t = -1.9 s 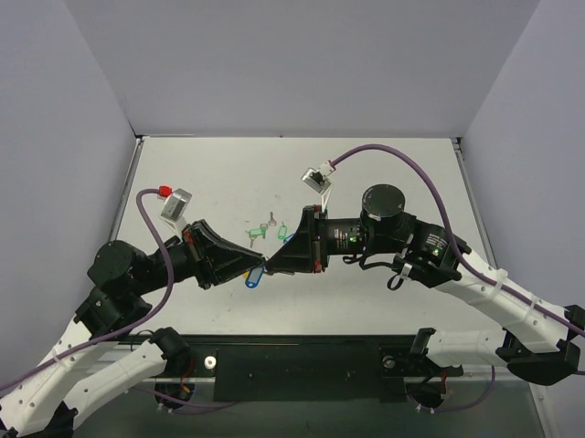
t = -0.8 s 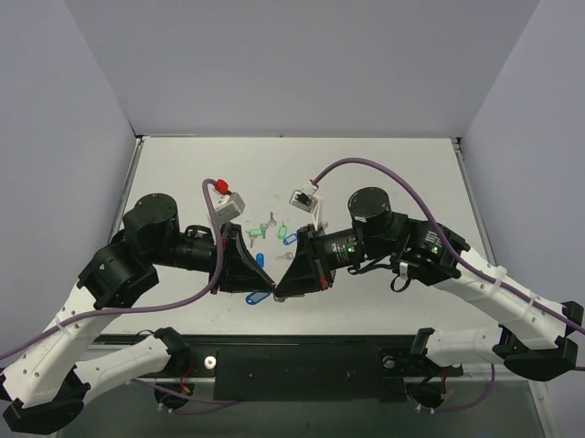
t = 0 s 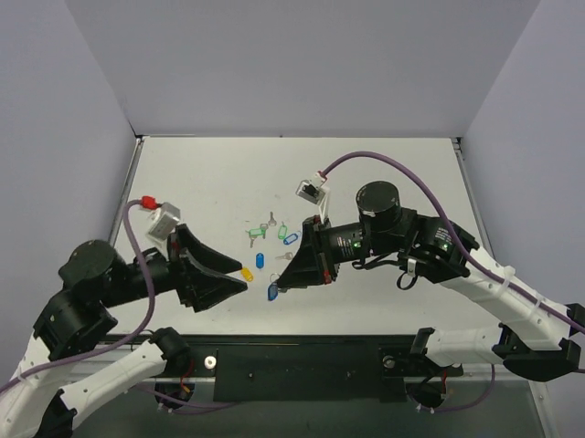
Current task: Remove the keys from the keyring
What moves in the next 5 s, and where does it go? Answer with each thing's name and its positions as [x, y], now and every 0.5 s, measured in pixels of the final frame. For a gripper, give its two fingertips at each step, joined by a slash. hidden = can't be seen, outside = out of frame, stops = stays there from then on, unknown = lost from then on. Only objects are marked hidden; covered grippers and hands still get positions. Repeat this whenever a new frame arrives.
blue key tag with keyring: [272, 289] [276, 269] [272, 263] [269, 258] [267, 253] [265, 252] [265, 261] [268, 273] [271, 285] stops
silver key: [289, 287] [291, 275] [288, 263] [284, 261] [280, 259] [277, 260] [280, 268] [283, 281] [288, 293] stops
robot's left gripper: [242, 264]/[248, 282] [223, 243]/[225, 253] [238, 238]/[241, 244] [252, 238]/[254, 246] [259, 238]/[260, 244] [262, 242]/[262, 242] [263, 252]/[263, 252] [267, 267]/[267, 267] [272, 281]/[272, 281] [272, 290]/[272, 291] [242, 268]/[244, 286]
robot's right gripper: [278, 283]/[278, 282] [278, 268]/[278, 268] [276, 255]/[277, 254] [271, 248]/[272, 247] [266, 251]/[267, 251] [265, 250]/[266, 250] [267, 259]/[268, 258] [270, 273]/[271, 272] [276, 287]/[277, 287] [276, 296]/[277, 295] [275, 288]/[276, 287]

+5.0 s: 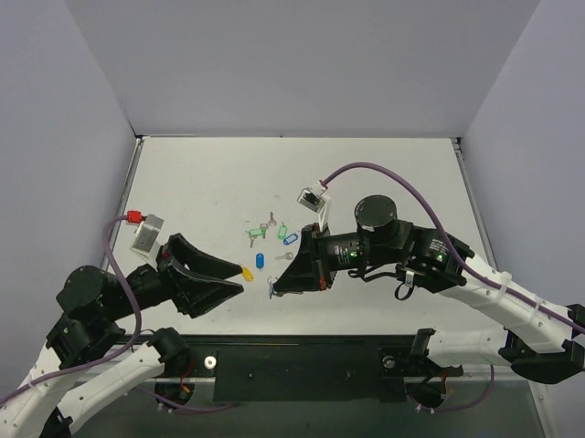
blue key tag with keyring: [271, 288] [261, 273] [260, 261] [259, 262] [259, 261] [261, 263] [264, 275] [264, 287] [264, 299] [262, 290] [247, 284]
silver key: [289, 292] [278, 274] [276, 267] [275, 267] [275, 268] [277, 271] [281, 281] [283, 291] [284, 300] [277, 297] [267, 283]
robot's left gripper: [242, 267]/[243, 284] [252, 250]/[251, 258] [257, 249]/[256, 255] [257, 250]/[257, 254] [257, 251]/[257, 253] [259, 253]/[259, 253] [265, 267]/[265, 267] [265, 277]/[265, 277] [267, 289]/[267, 289] [261, 281]/[264, 296] [222, 246]/[222, 259]
robot's right gripper: [275, 287]/[275, 286] [264, 267]/[265, 266] [262, 259]/[263, 259] [262, 259]/[262, 258] [261, 260]/[262, 260] [263, 262]/[263, 261] [269, 274]/[270, 273] [269, 283]/[270, 282] [270, 294]/[271, 293] [264, 293]/[264, 292] [252, 276]/[253, 275]

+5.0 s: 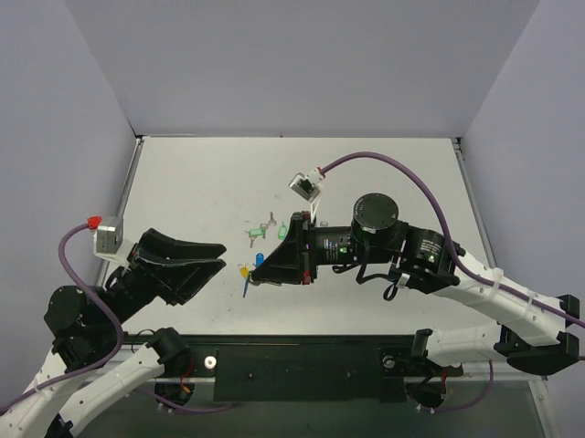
blue key tag with keyring: [246, 284] [245, 270] [242, 269] [241, 269] [243, 277] [247, 287] [242, 289] [235, 278] [238, 273] [242, 274] [245, 283]
silver key: [266, 282] [263, 277] [259, 275] [259, 274] [260, 283] [263, 294] [261, 294] [255, 287] [249, 283] [248, 286] [255, 294]
robot's left gripper: [223, 245]/[223, 258] [232, 244]/[231, 253] [241, 247]/[241, 252] [242, 252]/[242, 252] [244, 260]/[244, 260] [251, 274]/[251, 274] [253, 276]/[253, 276] [245, 263]/[245, 263] [243, 257]/[243, 257] [242, 261]/[242, 261] [249, 272]/[249, 272]
robot's right gripper: [252, 275]/[252, 274] [248, 270]/[248, 269] [244, 268]/[244, 267] [244, 266]/[245, 265] [246, 272]/[246, 271] [250, 287]/[251, 286] [245, 289]/[248, 285] [239, 283]/[243, 279] [241, 280]/[242, 279] [244, 283]/[245, 282] [252, 294]/[252, 293]

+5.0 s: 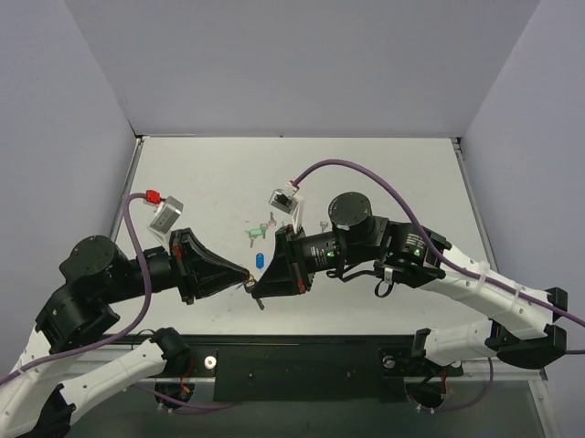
blue key tag with keyring: [245, 284] [249, 304] [251, 318] [250, 323] [249, 319] [247, 310] [245, 307] [244, 306] [246, 310] [249, 317] [256, 329]
silver key: [255, 295] [261, 311] [263, 322] [262, 325] [261, 322] [260, 314] [258, 310] [256, 308] [257, 309] [259, 313] [264, 324]
robot's left gripper: [249, 273]/[249, 273] [253, 291]/[253, 291] [252, 312]/[252, 312] [247, 299]/[245, 324] [234, 280]/[235, 296] [238, 284]/[237, 295] [238, 286]/[236, 293] [241, 289]/[239, 295] [243, 294]/[243, 294] [243, 299]/[243, 299] [248, 314]/[248, 314]
robot's right gripper: [252, 295]/[253, 294] [258, 312]/[258, 311] [260, 328]/[261, 326] [260, 330]/[260, 328] [260, 324]/[260, 322] [257, 315]/[258, 313] [254, 310]/[255, 309] [253, 309]/[253, 307] [253, 309]/[254, 308] [254, 312]/[255, 311] [260, 325]/[261, 323]

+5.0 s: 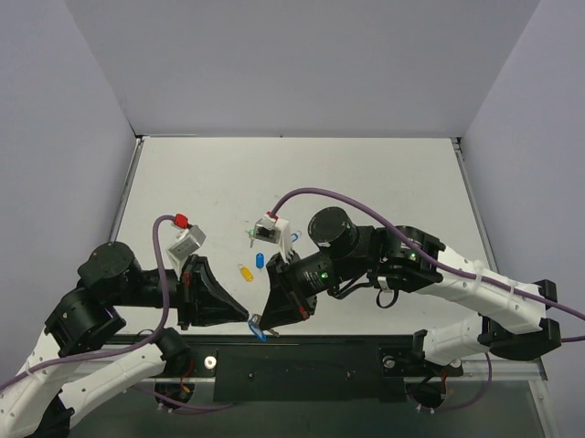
blue key tag with keyring: [257, 330] [258, 343] [256, 345] [244, 320] [223, 297] [220, 284] [216, 279] [212, 285] [220, 296] [231, 316] [233, 335]
silver key: [264, 325] [268, 333] [271, 340] [257, 320] [240, 298] [234, 284] [231, 278] [233, 280] [246, 292] [261, 309] [268, 312]
robot's left gripper: [248, 314]/[248, 314] [246, 327]/[246, 327] [245, 327]/[245, 332] [220, 287]/[222, 304] [209, 270]/[206, 278] [213, 264]/[208, 274] [216, 265]/[214, 271] [217, 268]/[217, 268] [231, 284]/[231, 284] [245, 307]/[245, 307] [247, 329]/[247, 329]
robot's right gripper: [260, 325]/[261, 324] [261, 337]/[261, 335] [267, 343]/[267, 341] [258, 324]/[259, 323] [234, 297]/[235, 296] [230, 282]/[231, 281] [227, 276]/[228, 275] [228, 277]/[229, 276] [242, 290]/[243, 289] [258, 310]/[259, 309] [264, 313]/[265, 312]

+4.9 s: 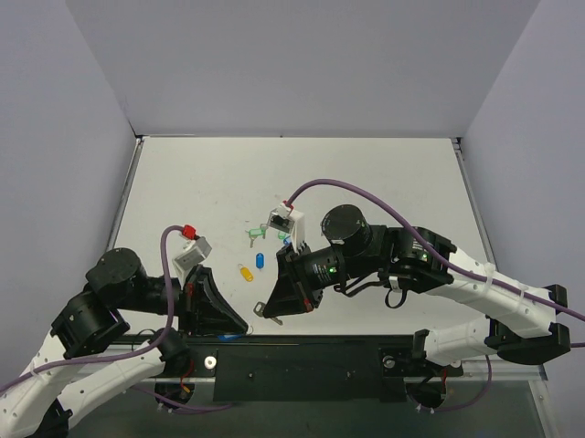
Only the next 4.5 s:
blue key tag with keyring: [233, 335] [233, 334] [233, 323] [221, 306] [212, 300] [208, 299] [211, 297] [241, 283] [273, 259] [311, 252]
silver key: [268, 313] [272, 306] [312, 268] hidden [324, 239] [314, 255] [311, 278] [310, 285] stops
robot's left gripper: [247, 327]/[247, 327] [247, 327]/[247, 327] [246, 318]/[246, 318] [231, 293]/[231, 293] [218, 287]/[218, 287] [214, 286]/[214, 286] [214, 285]/[214, 285] [247, 274]/[247, 274] [278, 252]/[278, 252] [283, 201]/[306, 200]
robot's right gripper: [264, 313]/[265, 312] [266, 309]/[267, 308] [307, 264]/[309, 264] [344, 255]/[346, 255] [329, 245]/[331, 245] [307, 231]/[321, 232] [311, 231]/[329, 233] [336, 242]/[361, 246] [346, 245]/[374, 249] [353, 249]/[381, 253]

